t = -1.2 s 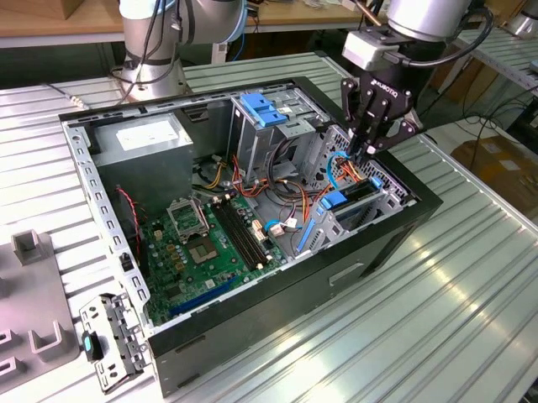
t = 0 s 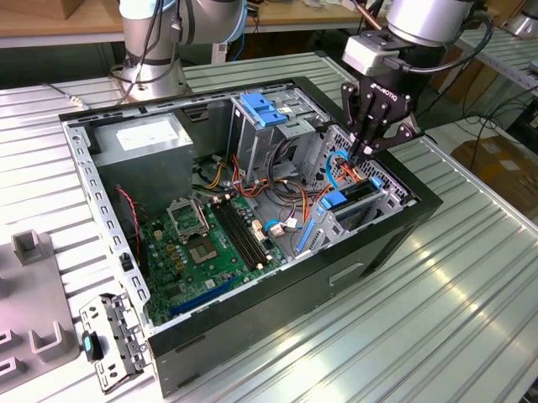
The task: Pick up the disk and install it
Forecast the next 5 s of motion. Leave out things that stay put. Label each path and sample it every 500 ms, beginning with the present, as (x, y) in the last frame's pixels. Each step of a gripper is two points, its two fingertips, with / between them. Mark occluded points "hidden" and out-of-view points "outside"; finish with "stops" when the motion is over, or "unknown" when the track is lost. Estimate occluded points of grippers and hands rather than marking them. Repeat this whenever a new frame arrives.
gripper: (355, 158)/(358, 160) (355, 160)/(358, 163) (350, 163)/(353, 166) (350, 163)/(353, 166) (349, 163)/(352, 166) (353, 165)/(356, 168) (354, 170)/(356, 173) (357, 175)/(360, 178) stops

